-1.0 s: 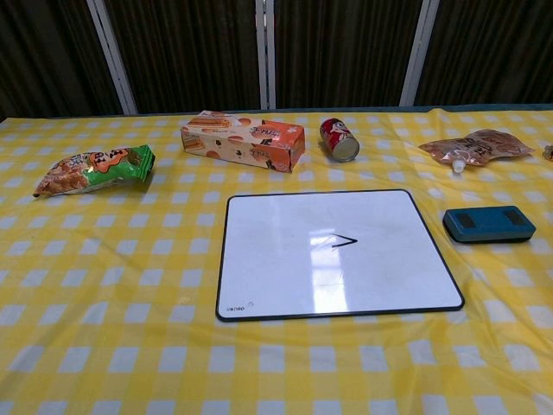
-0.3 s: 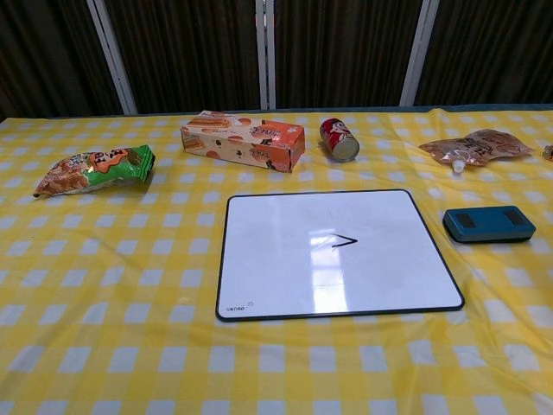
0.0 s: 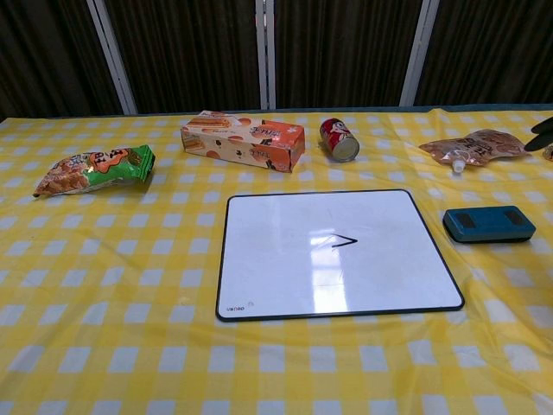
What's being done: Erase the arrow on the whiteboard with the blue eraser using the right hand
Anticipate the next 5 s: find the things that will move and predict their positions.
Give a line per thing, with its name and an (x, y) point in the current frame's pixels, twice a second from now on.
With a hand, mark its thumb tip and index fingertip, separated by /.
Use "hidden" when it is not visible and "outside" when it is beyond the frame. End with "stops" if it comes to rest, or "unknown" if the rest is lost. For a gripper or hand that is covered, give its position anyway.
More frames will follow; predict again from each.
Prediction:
blue eraser: (489, 225) (489, 225) (489, 225) (489, 225) (480, 220) (456, 208) (381, 219) (314, 241) (292, 252) (338, 233) (379, 225)
right robot hand: (551, 216)/(525, 149) (512, 233)/(471, 173) (493, 234)/(462, 192) (498, 239)/(475, 205) (492, 236)/(474, 205) (469, 226)/(455, 193) (396, 238)/(382, 204) (329, 257)/(315, 223) (305, 267)/(294, 234) (351, 248)/(340, 218) (390, 241)/(379, 211)

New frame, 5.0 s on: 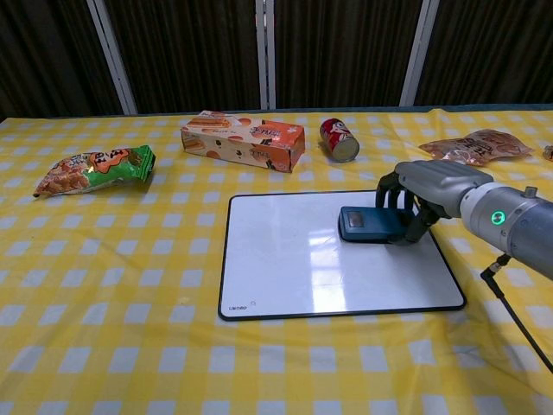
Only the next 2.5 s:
blue eraser: (379, 225) (327, 259) (329, 256) (391, 222) (441, 200) (478, 212)
right robot hand: (390, 241)/(379, 211) (341, 275)/(327, 242) (342, 272)/(328, 239) (404, 239)/(391, 208) (455, 217)/(440, 185) (493, 229)/(476, 198)

